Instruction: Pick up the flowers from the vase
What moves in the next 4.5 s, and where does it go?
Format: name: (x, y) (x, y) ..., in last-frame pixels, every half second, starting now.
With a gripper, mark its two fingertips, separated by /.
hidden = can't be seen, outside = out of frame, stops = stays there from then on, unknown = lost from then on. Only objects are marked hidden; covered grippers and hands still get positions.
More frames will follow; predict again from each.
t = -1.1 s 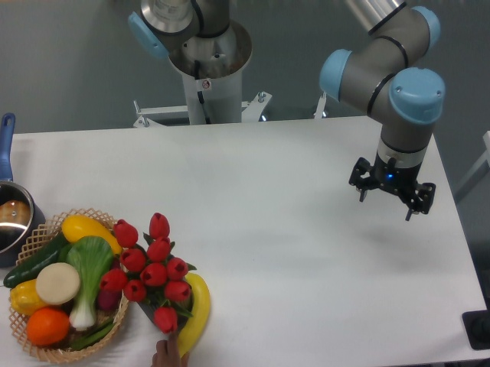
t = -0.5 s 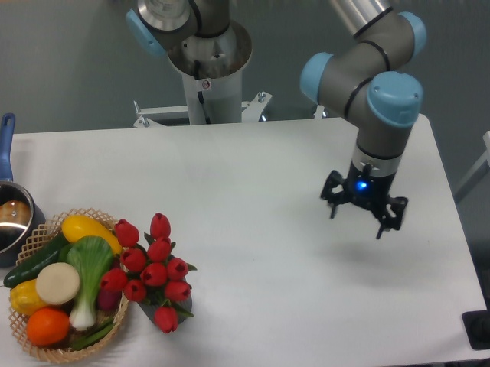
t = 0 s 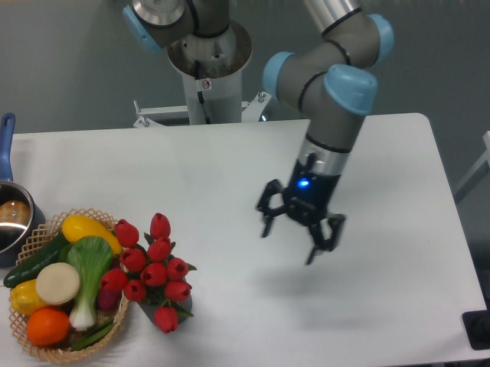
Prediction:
red tulip bouquet: (151, 271) (151, 271) (150, 272) (148, 273) (148, 271) (156, 267) (165, 247) (248, 249) (339, 255) (390, 258)
gripper: (310, 258)/(269, 234) (232, 278)/(197, 243) (187, 279)/(158, 238) (153, 279)/(142, 261) (163, 268)/(163, 268) (160, 263)/(160, 263) (159, 245)/(159, 245) (233, 235)/(233, 235) (353, 249)/(351, 249) (390, 248)/(388, 247)

